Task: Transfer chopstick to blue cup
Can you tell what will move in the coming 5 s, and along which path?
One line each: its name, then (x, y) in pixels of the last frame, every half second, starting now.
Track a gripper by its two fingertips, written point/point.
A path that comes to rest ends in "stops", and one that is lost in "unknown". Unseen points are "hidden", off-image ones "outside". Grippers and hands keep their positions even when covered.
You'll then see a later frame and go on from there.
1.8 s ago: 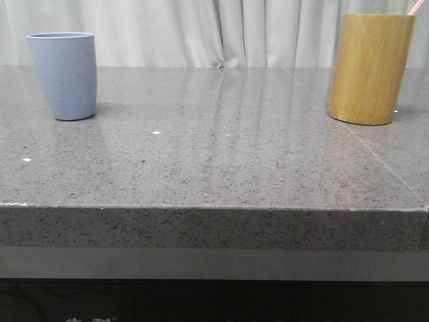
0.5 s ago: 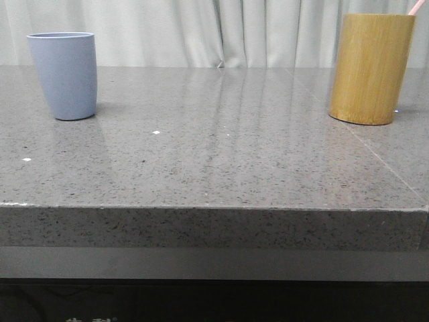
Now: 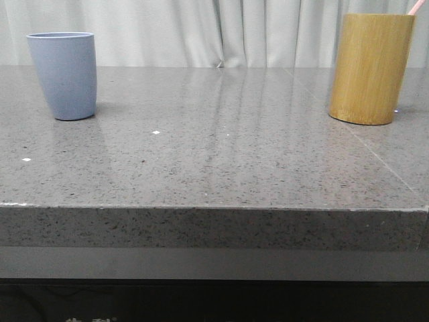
blue cup: (66, 76) (66, 76) (66, 76) (66, 76) (66, 76) (66, 76) (71, 70) (145, 53) (228, 52) (244, 75) (244, 76)
black gripper: outside outside outside outside (5, 18)/(48, 20) (32, 56)/(59, 52) (38, 48)/(56, 45) (113, 30)/(127, 27) (199, 30)/(211, 27) (216, 55)/(228, 51) (217, 59)/(236, 54)

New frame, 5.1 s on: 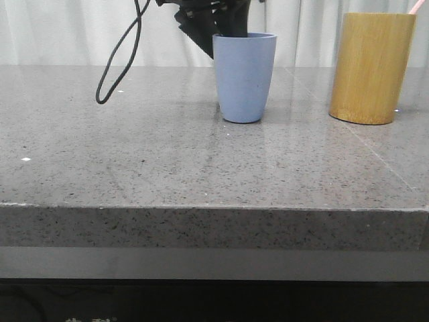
pink chopstick: (408, 19) (408, 19) (408, 19) (408, 19) (408, 19) (408, 19) (408, 19) (408, 19) (408, 17) (414, 8) hidden

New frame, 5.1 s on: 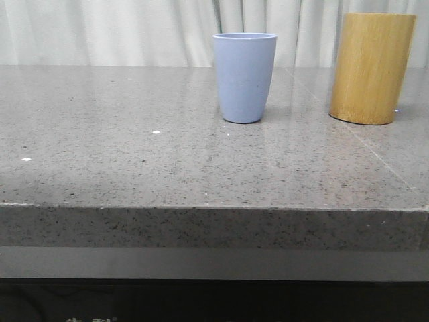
pink chopstick: hidden hidden (250, 11) (269, 18) (268, 19) stops

